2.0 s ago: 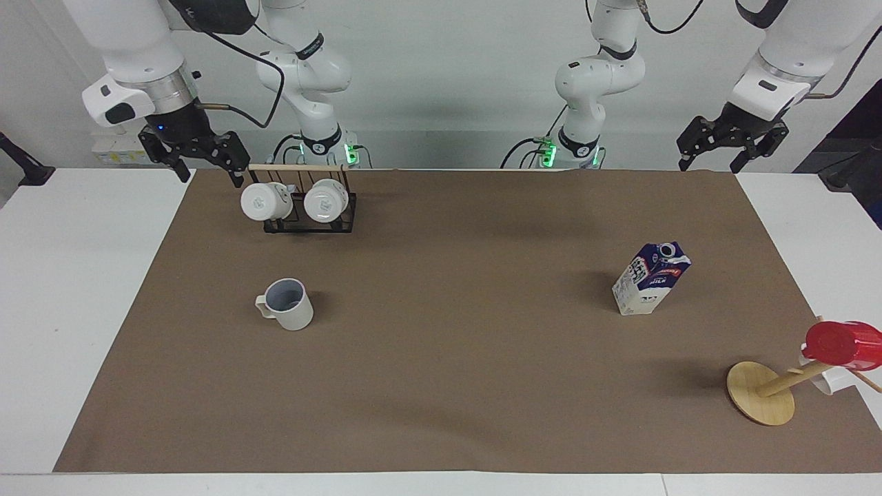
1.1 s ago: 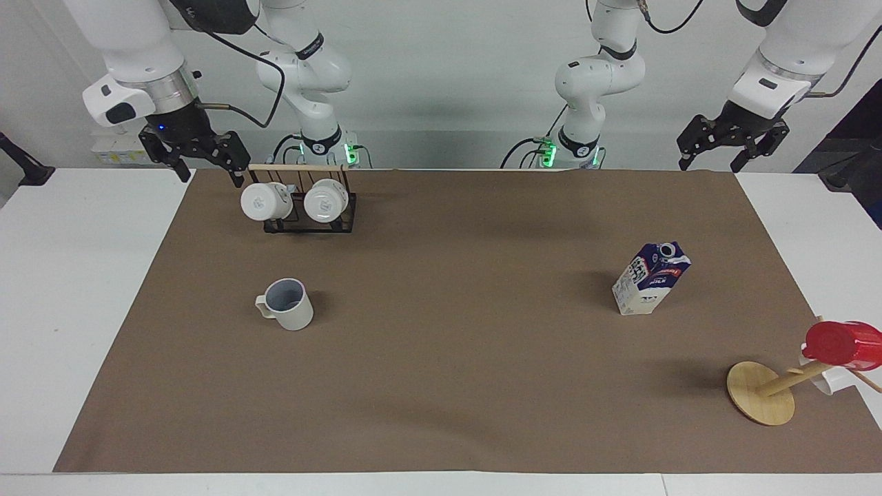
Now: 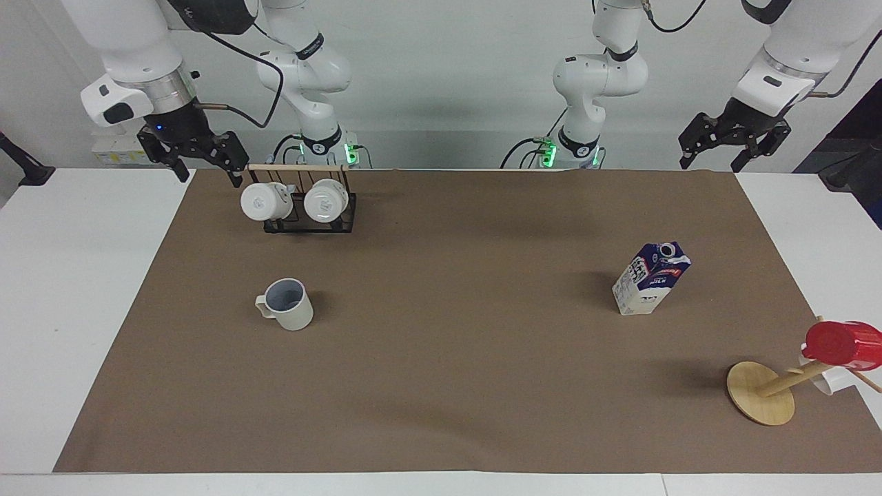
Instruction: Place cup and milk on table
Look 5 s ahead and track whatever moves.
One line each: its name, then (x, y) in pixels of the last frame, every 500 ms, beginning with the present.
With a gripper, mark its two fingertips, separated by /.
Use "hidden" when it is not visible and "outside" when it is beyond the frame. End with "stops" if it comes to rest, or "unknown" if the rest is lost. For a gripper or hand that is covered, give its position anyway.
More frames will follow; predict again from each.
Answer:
robot's right gripper: (187, 178)/(236, 183) (187, 178)/(236, 183) (187, 178)/(236, 183) (186, 180)/(236, 185) (185, 188)/(235, 193) (200, 222)/(247, 227) (228, 246)/(266, 260) (240, 254)/(272, 273) (250, 261)/(278, 281) (262, 278)/(281, 294) (272, 285)/(278, 291)

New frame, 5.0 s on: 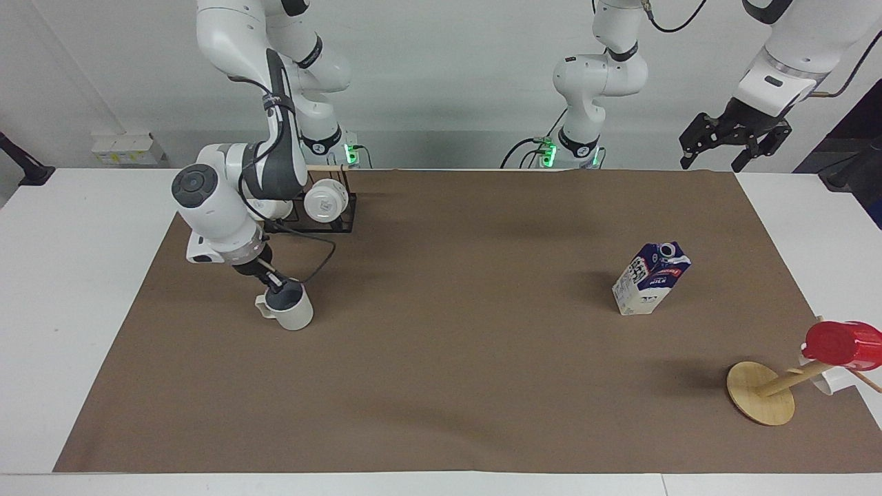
white mug: (287, 303) (304, 301) (369, 289) (414, 282) (438, 285) stops
robot's left gripper: (689, 165)/(737, 167) (689, 165)/(737, 167) (689, 165)/(737, 167) (689, 165)/(737, 167) (689, 165)/(737, 167) (689, 165)/(737, 167) (688, 165)/(736, 167) (683, 163)/(730, 166) (645, 185)/(692, 189) (651, 228)/(695, 231) (647, 244)/(689, 247)
robot's right gripper: (272, 285)/(278, 291) (289, 284)/(290, 285) (357, 272)/(358, 273) (402, 263)/(404, 263) (432, 269)/(433, 270) (433, 272)/(434, 273) (428, 268)/(437, 276) (392, 243)/(423, 262) (298, 222)/(333, 238) (213, 192)/(254, 202) (191, 163)/(238, 172)

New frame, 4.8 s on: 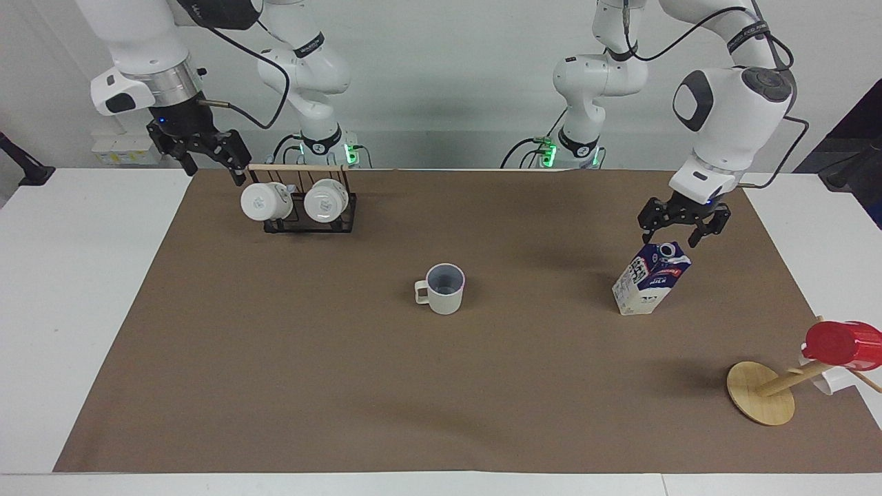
blue and white milk carton: (650, 278) (650, 278) (650, 278) (650, 278) (649, 280) (647, 279) (578, 267) (539, 263) (541, 268) stops
robot's left gripper: (650, 241)/(693, 244) (647, 246)/(690, 249) (653, 251)/(682, 254) (657, 253)/(680, 254) (656, 253)/(677, 254) (659, 251)/(679, 251) (571, 239)/(590, 239) (540, 233)/(559, 233) (540, 246)/(559, 246) (533, 250)/(566, 248) (536, 237)/(578, 235)

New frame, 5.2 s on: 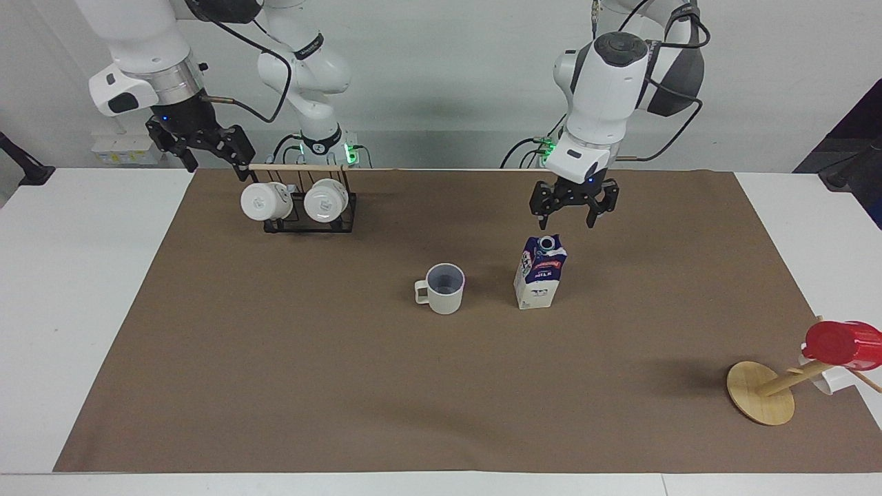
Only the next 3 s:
robot's left gripper: (545, 229)/(589, 226) (604, 212)/(650, 211) (647, 180)/(694, 179) (660, 174)/(707, 172) stops

